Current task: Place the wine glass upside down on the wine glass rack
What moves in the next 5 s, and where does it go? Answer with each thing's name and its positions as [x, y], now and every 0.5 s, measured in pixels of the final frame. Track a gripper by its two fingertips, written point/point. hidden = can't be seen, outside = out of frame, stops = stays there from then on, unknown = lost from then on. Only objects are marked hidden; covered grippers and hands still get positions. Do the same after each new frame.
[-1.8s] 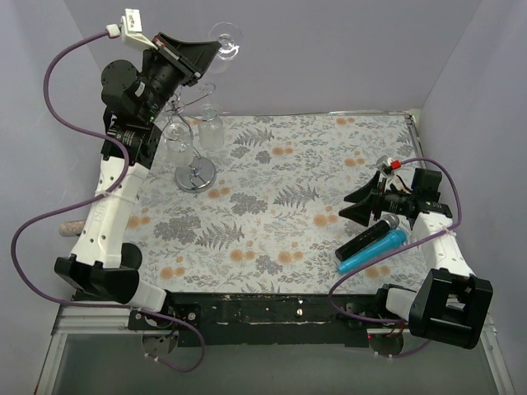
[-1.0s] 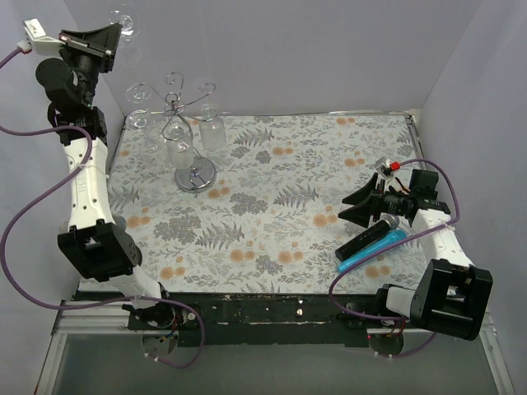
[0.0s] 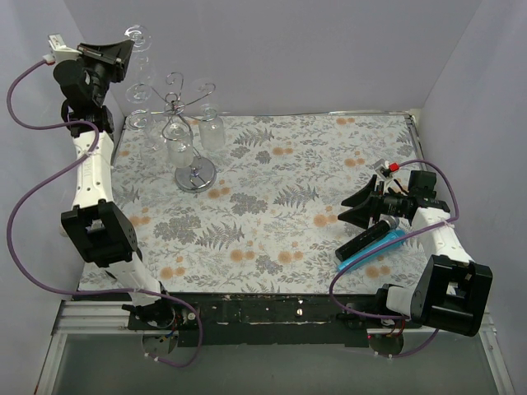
clear wine glass: [142, 61] [157, 75] [160, 79] [163, 83] [166, 87] [168, 90] [171, 93] [177, 93] [182, 91] [181, 88] [177, 89]
robot's left gripper: [130, 42]/[130, 41] [145, 55]/[145, 54] [149, 61]/[149, 60] [152, 65]/[152, 64] [155, 66]/[155, 65] [158, 72]/[158, 70] [159, 74]/[160, 72] [163, 73]/[163, 71] [172, 73]/[172, 72] [170, 66]/[171, 65] [168, 67]/[169, 66]

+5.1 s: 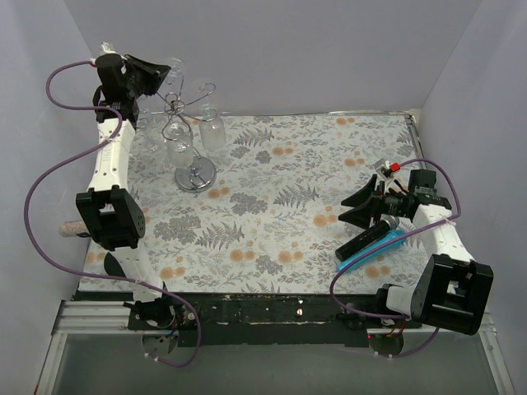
robot's left gripper: [167, 69]/[167, 67] [162, 70]/[163, 69] [162, 75]/[163, 73] [161, 76]/[162, 73] [160, 78]/[161, 74] [159, 78]/[161, 72] [154, 77]/[157, 70] [146, 68]/[149, 59] [139, 86]/[149, 66] [164, 120]/[184, 119] [178, 185]/[202, 192]
robot's right gripper: [338, 215]/[341, 202] [338, 215]/[341, 202] [338, 215]/[341, 202] [338, 215]/[342, 201] [338, 215]/[342, 201] [338, 215]/[342, 201] [338, 215]/[342, 201] [338, 215]/[342, 201] [339, 216]/[342, 202] [348, 206]/[357, 190] [370, 192]/[394, 174]

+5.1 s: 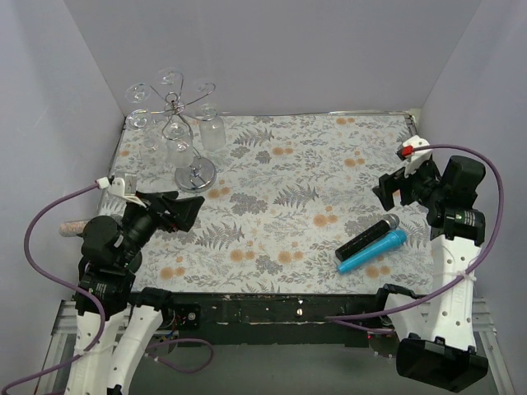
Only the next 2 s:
robot's left gripper: [177, 191]/[202, 195] [163, 203]/[190, 196] [154, 201]/[181, 192] [149, 200]/[177, 190] [149, 198]/[177, 189]
robot's right gripper: [373, 188]/[400, 171] [377, 182]/[407, 169] [376, 185]/[407, 175] [384, 178]/[415, 174] [385, 178]/[417, 176]

